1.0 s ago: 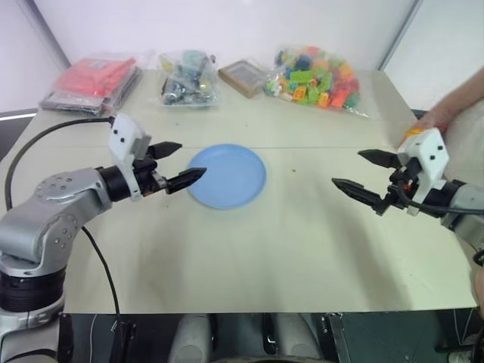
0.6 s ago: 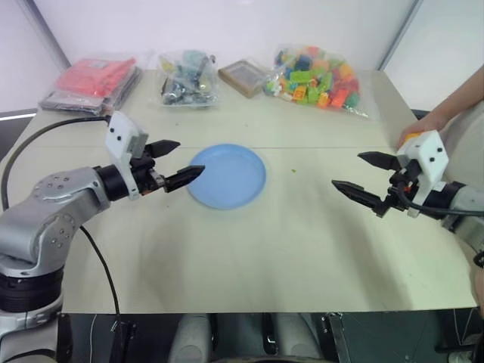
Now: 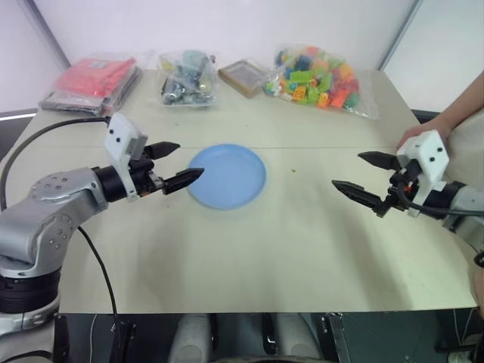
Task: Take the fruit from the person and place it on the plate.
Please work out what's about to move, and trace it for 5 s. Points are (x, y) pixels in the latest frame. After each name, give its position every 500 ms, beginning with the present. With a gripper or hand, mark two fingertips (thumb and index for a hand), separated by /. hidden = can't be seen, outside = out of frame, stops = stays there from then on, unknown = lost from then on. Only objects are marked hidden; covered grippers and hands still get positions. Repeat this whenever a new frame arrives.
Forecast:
yellow bell pepper: hidden (411, 145) (283, 73) (218, 53) (216, 53) (217, 56) (217, 59) (220, 63) (235, 141) (233, 170) (237, 170)
left gripper: (180, 145)/(204, 169) (183, 145)/(206, 169) (178, 130)/(205, 155) (166, 88)/(204, 115) (183, 57)/(220, 91) (195, 42)/(231, 78) (202, 47)/(232, 76) (207, 57)/(231, 77) (223, 135)/(242, 151) (225, 158)/(242, 176) (213, 138)/(232, 162)
right gripper: (357, 155)/(331, 181) (358, 156)/(332, 182) (356, 147)/(329, 174) (347, 125)/(320, 152) (334, 125)/(307, 150) (335, 128)/(307, 153) (335, 132)/(307, 156) (336, 133)/(308, 157) (329, 165)/(304, 191) (320, 178)/(297, 206) (321, 177)/(299, 205)
person's hand: (417, 144)/(396, 148) (416, 143)/(394, 149) (287, 75)/(277, 64) (212, 42)/(224, 55) (211, 41)/(223, 56) (213, 47)/(225, 59) (215, 48)/(226, 60) (208, 29)/(220, 48) (374, 145)/(349, 145) (401, 161)/(368, 157) (398, 162)/(367, 157)

